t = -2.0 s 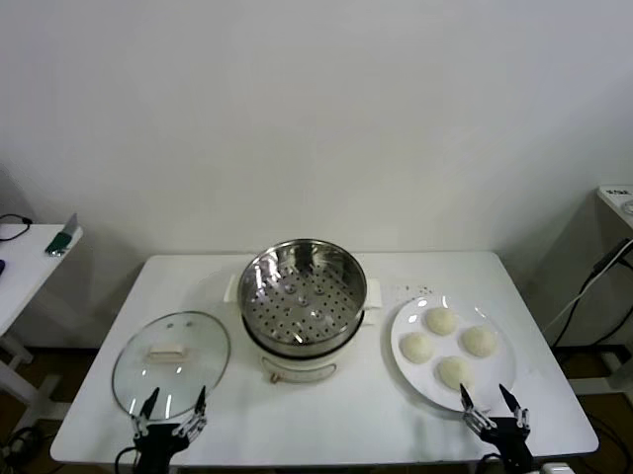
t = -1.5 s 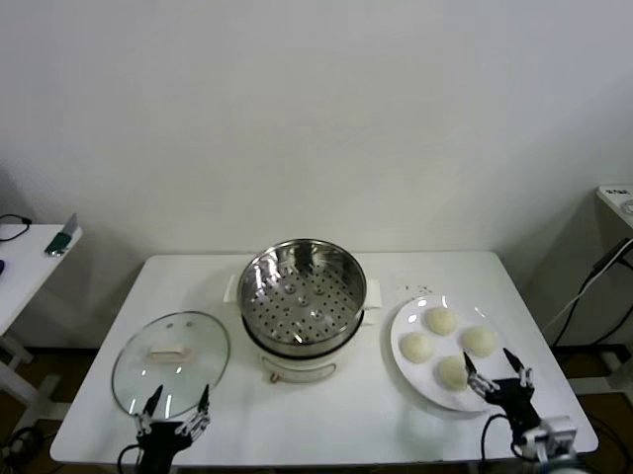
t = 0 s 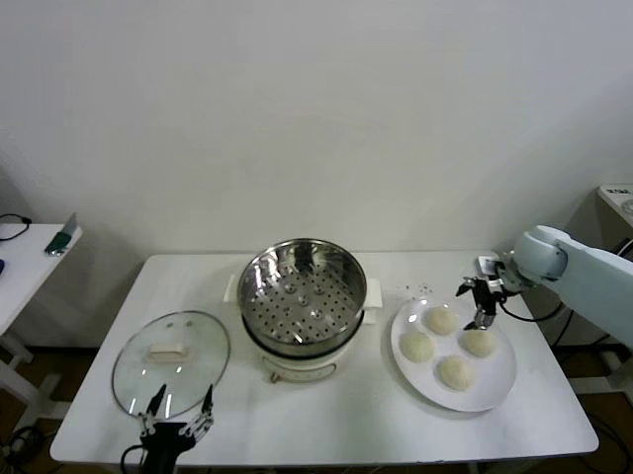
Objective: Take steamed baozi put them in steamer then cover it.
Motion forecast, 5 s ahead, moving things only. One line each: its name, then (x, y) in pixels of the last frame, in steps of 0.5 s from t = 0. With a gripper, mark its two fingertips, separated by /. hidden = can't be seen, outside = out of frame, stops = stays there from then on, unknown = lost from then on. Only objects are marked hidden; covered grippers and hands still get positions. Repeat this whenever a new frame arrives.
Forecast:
white baozi: (440, 320) (440, 320) (440, 320) (432, 304) (390, 257) (319, 253) (306, 266) (300, 272) stops
robot's right gripper: (458, 296)/(465, 329) (445, 304)/(452, 335) (443, 307)/(449, 335) (433, 284)/(443, 311) (350, 229)/(377, 252) (303, 254)/(336, 261) (292, 267)/(322, 271) (287, 270)/(321, 274) (327, 233)/(360, 251) (414, 268)/(432, 301) (427, 313)/(438, 348)

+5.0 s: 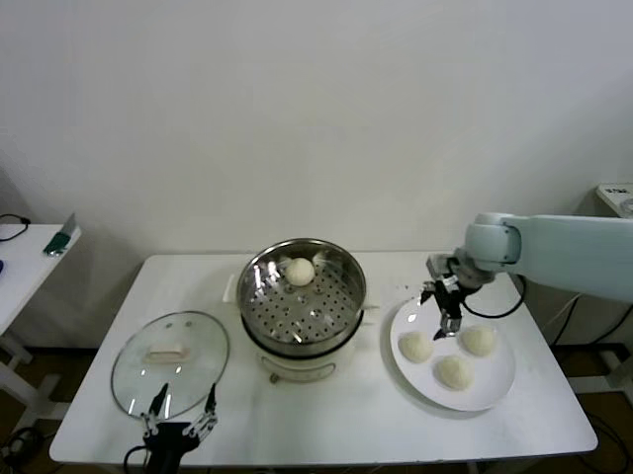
white baozi: (416, 347) (416, 347) (411, 314) (406, 282) (385, 268) (340, 280) (296, 292) (269, 299) stops
robot's right gripper: (427, 313)/(438, 348) (421, 326)/(429, 360) (417, 332)/(423, 358) (416, 287)/(423, 312) (349, 227)/(358, 253) (293, 257)/(302, 283) (272, 277)/(281, 302) (270, 274)/(283, 307) (365, 253)/(379, 287) (455, 313)/(469, 351) (465, 349)/(477, 387)

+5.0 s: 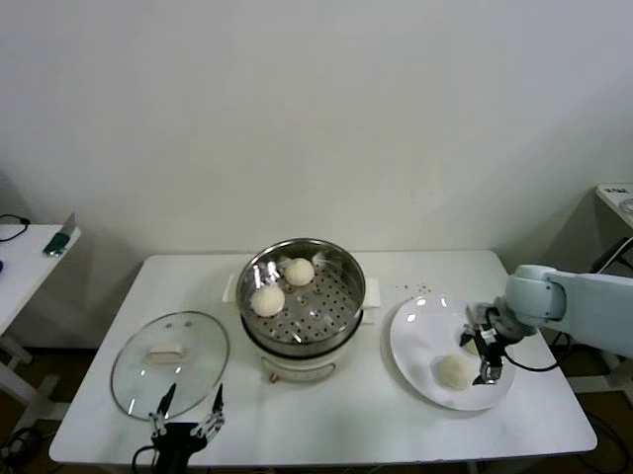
white baozi: (455, 371) (455, 371) (454, 368) (408, 303) (363, 259) (325, 300) (301, 325) stops
robot's right gripper: (465, 349)/(477, 387) (457, 352)/(466, 390) (453, 356)/(461, 383) (423, 276)/(441, 299) (331, 261)/(361, 271) (298, 313)/(328, 314) (286, 325)/(324, 324) (323, 279)/(362, 290) (445, 259)/(470, 290) (487, 307)/(502, 341) (484, 322)/(495, 356)

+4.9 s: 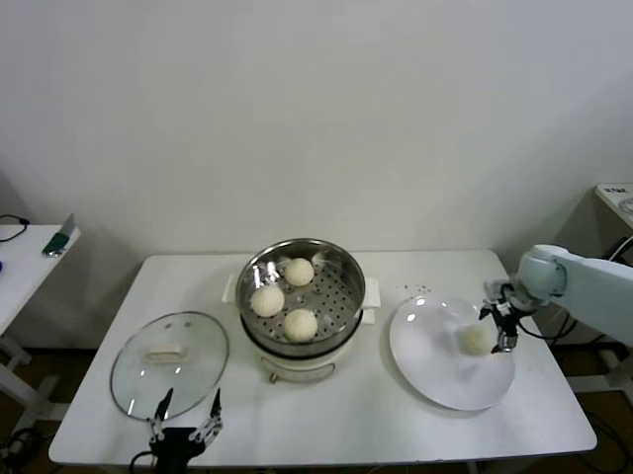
white baozi: (479, 341) (478, 340) (421, 303) (364, 266) (328, 271) (329, 294) stops
robot's left gripper: (175, 386)/(221, 386) (176, 387)/(222, 387) (178, 385)/(224, 385) (174, 382)/(220, 382) (170, 381)/(217, 381) (172, 381)/(218, 381) (167, 376)/(213, 377) (159, 355)/(207, 359) (162, 348)/(209, 355) (149, 346)/(197, 354) (124, 346)/(164, 361)
robot's right gripper: (485, 322)/(496, 356) (483, 328)/(491, 357) (456, 292)/(462, 319) (366, 235)/(373, 264) (331, 264)/(340, 291) (333, 281)/(343, 308) (330, 266)/(342, 299) (348, 204)/(342, 239) (425, 185)/(398, 209) (474, 245)/(440, 257) (481, 335)/(446, 339)

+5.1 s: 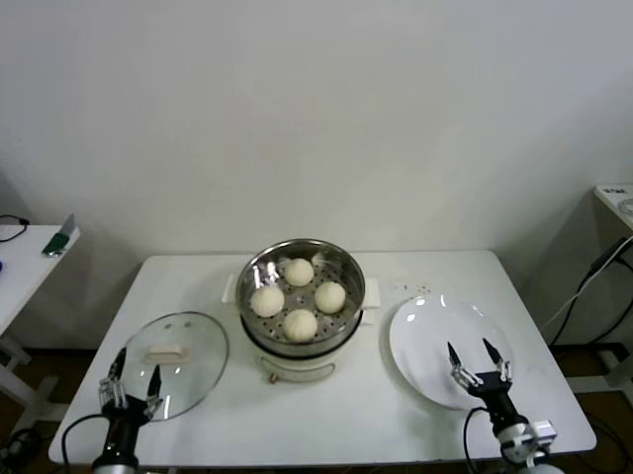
glass lid with white handle: (170, 365) (170, 365) (170, 365) (164, 366) (150, 350) (158, 309) (236, 288) (303, 284) (307, 288) (301, 291) (301, 291)
robot's left gripper: (127, 345)/(162, 362) (151, 341)/(167, 360) (156, 328)/(166, 346) (160, 335)/(163, 341) (147, 324)/(148, 325) (132, 275)/(134, 277) (221, 253)/(222, 255) (297, 247)/(298, 250) (303, 253)/(304, 256) (296, 257)/(296, 259) (300, 252)/(303, 262)
robot's right gripper: (480, 342)/(445, 346) (486, 359)/(449, 361) (493, 368)/(455, 367) (493, 369)/(455, 368) (492, 367)/(454, 367) (496, 366)/(457, 365) (496, 362)/(457, 362) (511, 365)/(470, 362) (513, 366)/(473, 363) (512, 368)/(472, 365) (508, 368)/(468, 366)

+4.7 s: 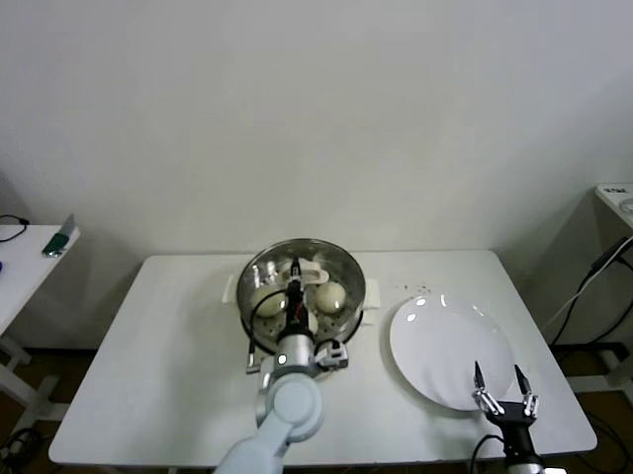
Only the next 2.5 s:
robot's left gripper: (298, 257)/(298, 260) (297, 252)/(303, 269) (257, 241)/(280, 269) (157, 274)/(204, 288) (144, 330)/(189, 335) (152, 350)/(195, 356)
robot's right gripper: (511, 368)/(471, 365) (507, 369)/(467, 369) (500, 371)/(461, 371) (496, 365)/(456, 367) (489, 364)/(449, 367) (486, 365)/(446, 368)

